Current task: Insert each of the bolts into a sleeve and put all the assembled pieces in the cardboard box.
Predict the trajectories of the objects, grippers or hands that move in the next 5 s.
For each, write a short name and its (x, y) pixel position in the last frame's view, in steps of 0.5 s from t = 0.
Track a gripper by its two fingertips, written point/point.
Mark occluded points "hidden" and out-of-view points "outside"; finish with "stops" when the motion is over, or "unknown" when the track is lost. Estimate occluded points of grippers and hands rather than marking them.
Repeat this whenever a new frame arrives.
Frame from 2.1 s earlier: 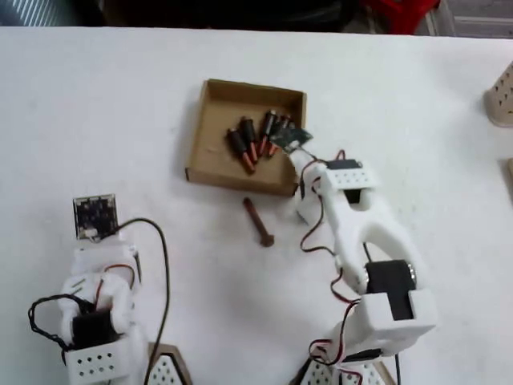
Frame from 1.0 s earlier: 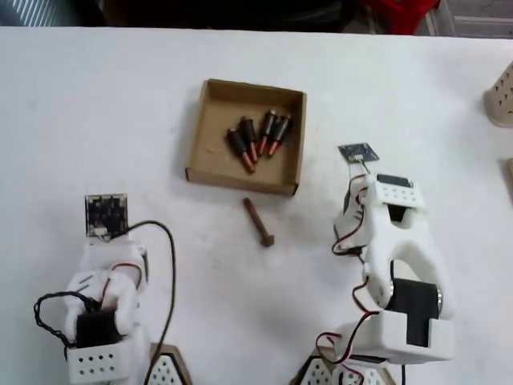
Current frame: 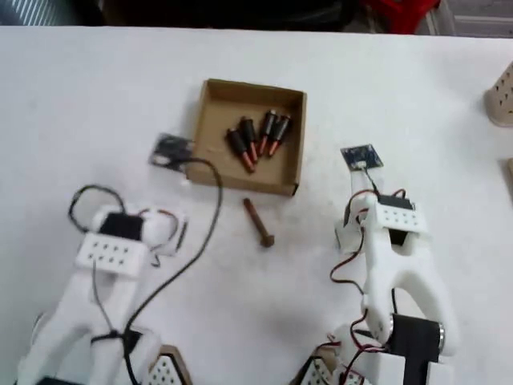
rusty bolt: (259, 223) (259, 223) (259, 223) hidden hidden hidden (186, 222) (183, 225) stops
left gripper: (160, 219)/(171, 224) (201, 216)/(208, 231) (242, 213)/(244, 238) (256, 214)/(257, 240) (256, 219)/(257, 232) (233, 208)/(241, 216) (188, 204)/(200, 209) (184, 206)/(198, 210) (173, 209)/(192, 215) (176, 210)/(195, 221) (179, 209)/(199, 218)

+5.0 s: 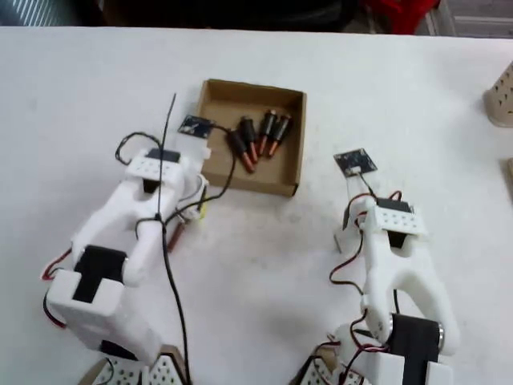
rusty bolt: (180, 228) (180, 227) (147, 208) (148, 204) (148, 204) (148, 204) (148, 204) (148, 204) (148, 204) (148, 204) (153, 196)
black sleeve: hidden hidden hidden hidden hidden (287, 179) (264, 179) (236, 182) (227, 194) (226, 212) (226, 222)
left gripper: (179, 209)/(199, 218) (179, 208)/(192, 213) (141, 189)/(153, 189) (141, 186)/(153, 186) (141, 186)/(153, 186) (141, 186)/(153, 186) (141, 186)/(153, 186) (141, 186)/(153, 186) (141, 186)/(153, 186) (141, 186)/(153, 186) (146, 180)/(158, 180)
right gripper: (347, 237)/(361, 234) (347, 237)/(361, 234) (347, 237)/(361, 234) (325, 233)/(339, 229) (311, 212)/(324, 208) (289, 189)/(304, 184) (255, 178)/(271, 171) (226, 180)/(243, 172) (217, 192)/(234, 184) (217, 211)/(234, 202) (216, 222)/(233, 213)

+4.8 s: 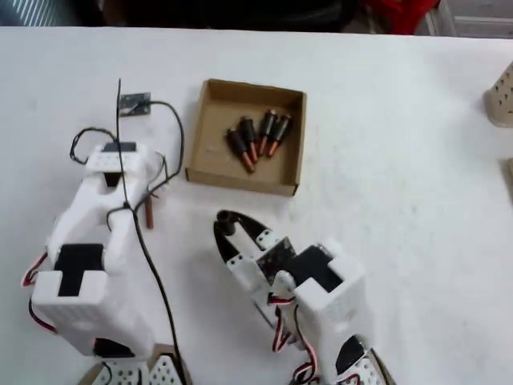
rusty bolt: (148, 204) (160, 184) (171, 164) (182, 144) (200, 163) (216, 188) (219, 191) stops
left gripper: (141, 186)/(153, 186) (152, 171)/(166, 171) (164, 157)/(178, 157) (175, 142)/(191, 142) (192, 160)/(209, 162) (208, 184)/(225, 187) (211, 186)/(228, 189) stops

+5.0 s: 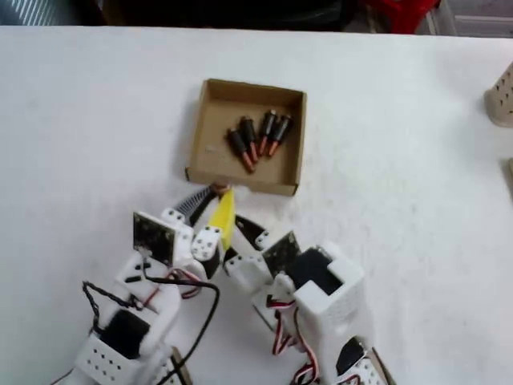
rusty bolt: (221, 193) (219, 192) (216, 187) (213, 181) (211, 178) (211, 179) (211, 182) (211, 187) (211, 192) (212, 196) (212, 197)
left gripper: (213, 188)/(230, 191) (211, 186)/(228, 189) (207, 182)/(224, 185) (204, 177)/(221, 180) (202, 176)/(219, 178) (201, 177)/(219, 179) (201, 180)/(219, 181) (202, 184)/(219, 186) (202, 189)/(219, 190) (202, 192)/(220, 193) (203, 194)/(220, 196)

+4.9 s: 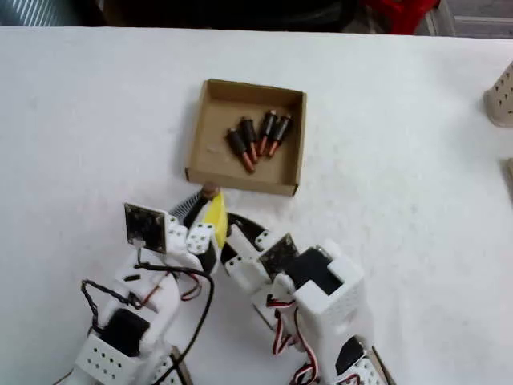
rusty bolt: (212, 196) (216, 204) (220, 212) (224, 219) (228, 225) (228, 225) (228, 225) (231, 222) (252, 203) (278, 177) (297, 156)
black sleeve: (224, 225) hidden hidden hidden (226, 228) (226, 228) (226, 228) (229, 224) (250, 205) (276, 180) (295, 160)
left gripper: (202, 192)/(220, 193) (206, 202)/(223, 204) (211, 211)/(231, 217) (214, 215)/(254, 233) (216, 220)/(277, 249) (189, 200)/(240, 214) (155, 178)/(192, 172) (137, 196)/(144, 196) (132, 226)/(139, 226) (130, 240)/(138, 240) (129, 243)/(138, 243)
right gripper: (214, 224)/(230, 213) (214, 225)/(230, 215) (214, 226)/(230, 216) (214, 225)/(230, 215) (214, 224)/(230, 214) (214, 224)/(230, 214) (214, 224)/(230, 214) (217, 219)/(234, 210) (237, 199)/(255, 192) (265, 174)/(284, 168) (286, 151)/(305, 147)

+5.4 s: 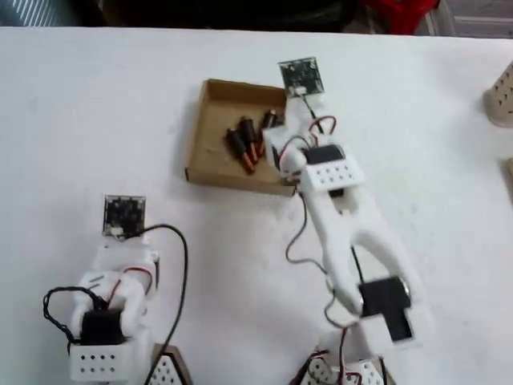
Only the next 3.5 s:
right gripper: (286, 138)/(301, 134) (284, 135)/(299, 132) (281, 135)/(298, 132) (295, 139)/(313, 136) (324, 145)/(340, 143) (329, 210)/(341, 209) (326, 240)/(336, 240) (322, 258)/(331, 258)

